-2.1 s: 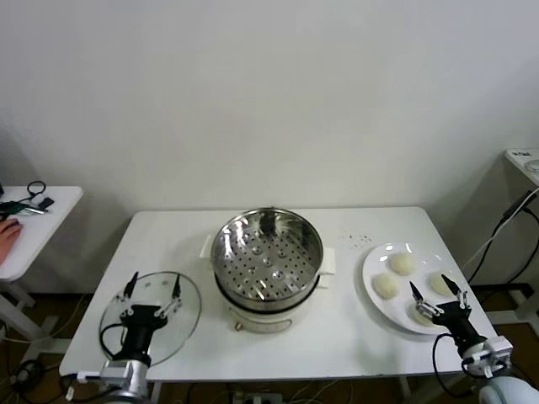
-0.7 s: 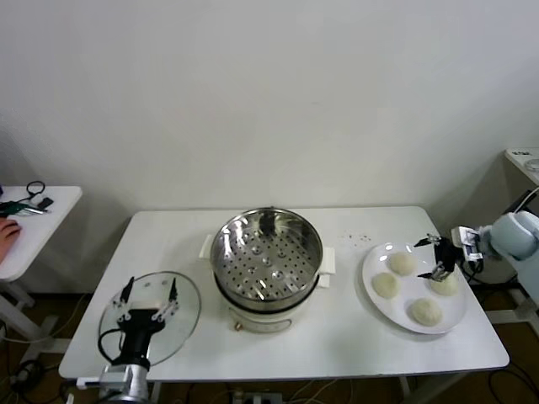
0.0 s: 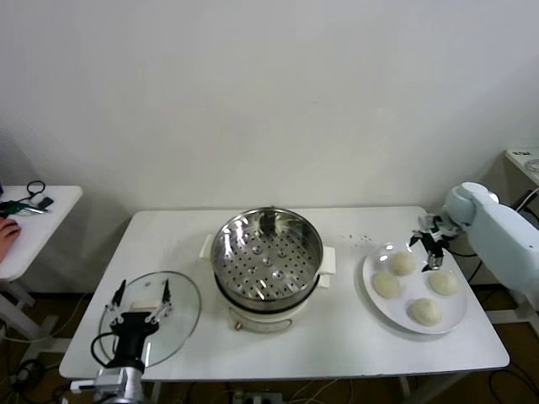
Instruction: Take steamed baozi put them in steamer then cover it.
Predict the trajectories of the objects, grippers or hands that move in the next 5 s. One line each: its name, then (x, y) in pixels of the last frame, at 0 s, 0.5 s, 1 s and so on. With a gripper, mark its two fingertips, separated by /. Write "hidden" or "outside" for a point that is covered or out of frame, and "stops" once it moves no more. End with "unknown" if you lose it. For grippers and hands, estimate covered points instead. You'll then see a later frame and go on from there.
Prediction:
white baozi: (403, 263) (402, 263) (401, 262) (399, 252) (376, 231) (325, 216) (275, 201) (266, 229) (266, 239) stops
robot's left gripper: (126, 278)/(168, 278) (125, 280)/(167, 280) (122, 282)/(164, 282) (117, 284)/(159, 283) (121, 287)/(163, 287) (127, 293)/(168, 294) (125, 300)/(166, 301) stops
robot's right gripper: (413, 249)/(424, 274) (402, 252)/(414, 277) (401, 257)/(410, 277) (401, 245)/(411, 264) (362, 202)/(378, 219) (295, 183)/(318, 194) (260, 212)/(285, 215) (255, 237)/(280, 236) (257, 243)/(284, 242) (257, 236)/(287, 237) (282, 214)/(313, 224)

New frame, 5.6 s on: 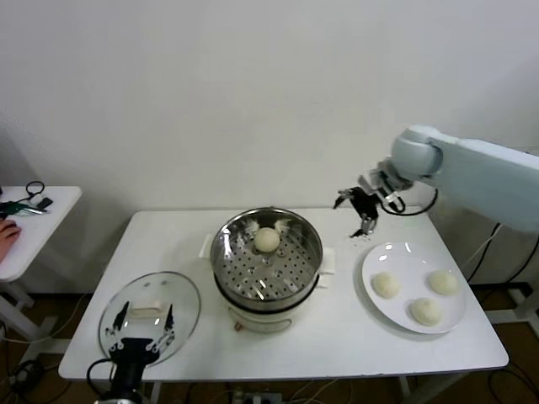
white baozi: (386, 285) (386, 285) (386, 285) (386, 285) (386, 280) (366, 249) (332, 202) (270, 210) (244, 241) (237, 263) (238, 265)
robot's right gripper: (355, 220)/(369, 249) (388, 252)/(397, 281) (390, 271)/(398, 298) (387, 274)/(394, 300) (388, 272)/(394, 295) (374, 230)/(379, 252) (321, 193)/(324, 217) (267, 207)/(271, 232) (246, 237)/(251, 261) (241, 252)/(248, 279) (250, 241)/(258, 269)

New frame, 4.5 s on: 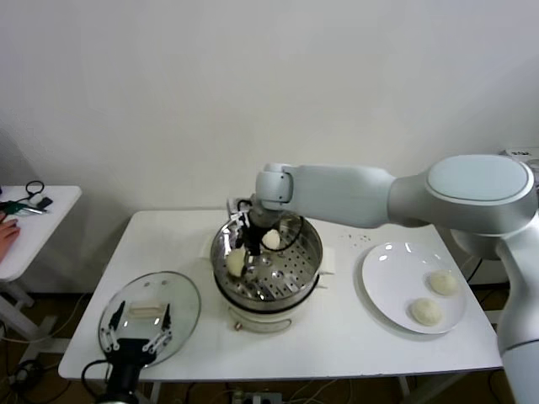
white baozi: (426, 311) (426, 311) (426, 311) (426, 311) (426, 311) (426, 311) (425, 310) (422, 300) (379, 251) (326, 232) (287, 259)
robot's left gripper: (126, 299)/(170, 302) (125, 301)/(169, 303) (128, 301)/(172, 303) (127, 299)/(171, 302) (128, 301)/(172, 304) (129, 306)/(172, 308) (129, 306)/(172, 308) (129, 305)/(172, 307) (133, 304)/(176, 307) stops
robot's right gripper: (241, 252)/(248, 279) (250, 241)/(258, 269) (313, 225)/(324, 254) (381, 254)/(393, 285) (417, 284)/(429, 315) (425, 297)/(438, 328) (425, 300)/(436, 326) (415, 286)/(429, 310) (367, 226)/(389, 246) (302, 228)/(332, 235) (269, 267)/(299, 264)

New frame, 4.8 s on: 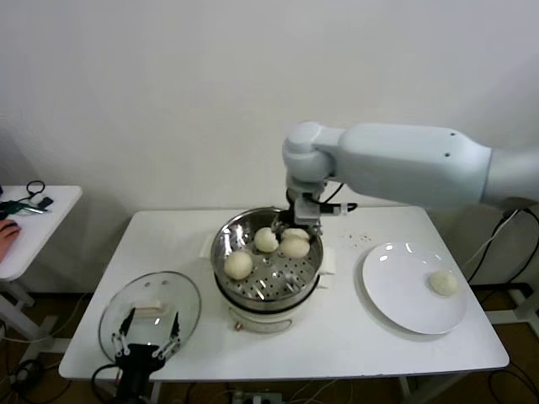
white baozi: (295, 243) (275, 282) (275, 290) stops
robot's right gripper: (278, 250)/(309, 250) (264, 287)/(294, 283) (260, 297)/(294, 291) (261, 281)/(295, 276) (286, 238)/(320, 246) (358, 221)/(382, 246) (414, 245)/(430, 273) (446, 265)/(459, 294) (444, 266)/(455, 294) (443, 271)/(455, 298) (444, 274)/(454, 297)

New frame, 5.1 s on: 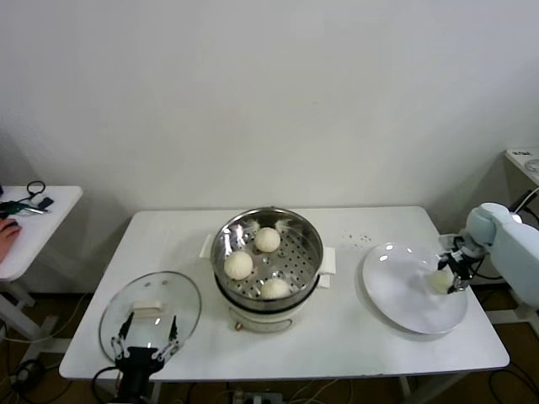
white baozi: (443, 281) (411, 241) (373, 207) (320, 203) (294, 231) (294, 250) (297, 256) stops
robot's left gripper: (135, 310)/(177, 313) (139, 308)/(180, 311) (143, 306)/(184, 309) (142, 309)/(183, 312) (140, 311)/(181, 314) (140, 309)/(180, 312) (139, 309)/(179, 312) (140, 309)/(180, 312) (137, 307)/(178, 310) (140, 303)/(180, 307) (143, 299)/(183, 304)
robot's right gripper: (444, 273)/(454, 296) (426, 244)/(433, 266) (368, 191)/(373, 213) (319, 196)/(323, 220) (299, 225)/(303, 249) (300, 240)/(304, 264) (301, 245)/(307, 270) (300, 233)/(305, 261) (301, 206)/(301, 236) (322, 190)/(311, 219) (348, 193)/(327, 216)

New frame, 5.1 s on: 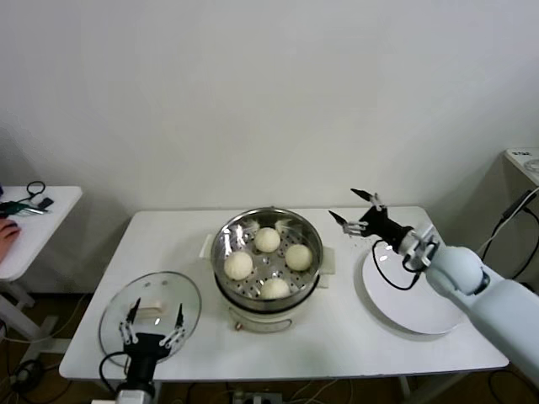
glass lid with white handle: (150, 319) (150, 319) (150, 319) (150, 319) (150, 319) (148, 319) (147, 318) (127, 306) (114, 290) (135, 259) (179, 237)
robot's left gripper: (142, 297)/(182, 302) (138, 283)/(175, 297) (151, 284)/(166, 307) (150, 289)/(155, 311) (146, 280)/(150, 301) (147, 276)/(152, 293) (149, 283)/(151, 289) (140, 275)/(141, 277) (112, 253)/(113, 255) (132, 218)/(133, 221) (191, 197)/(191, 199)
robot's right gripper: (352, 195)/(330, 217) (387, 222)/(359, 236) (404, 252)/(374, 262) (410, 267)/(381, 277) (416, 276)/(387, 286) (416, 278)/(387, 288) (415, 278)/(386, 289) (416, 275)/(386, 286) (411, 267)/(383, 278) (403, 258)/(375, 270) (399, 256)/(372, 268)

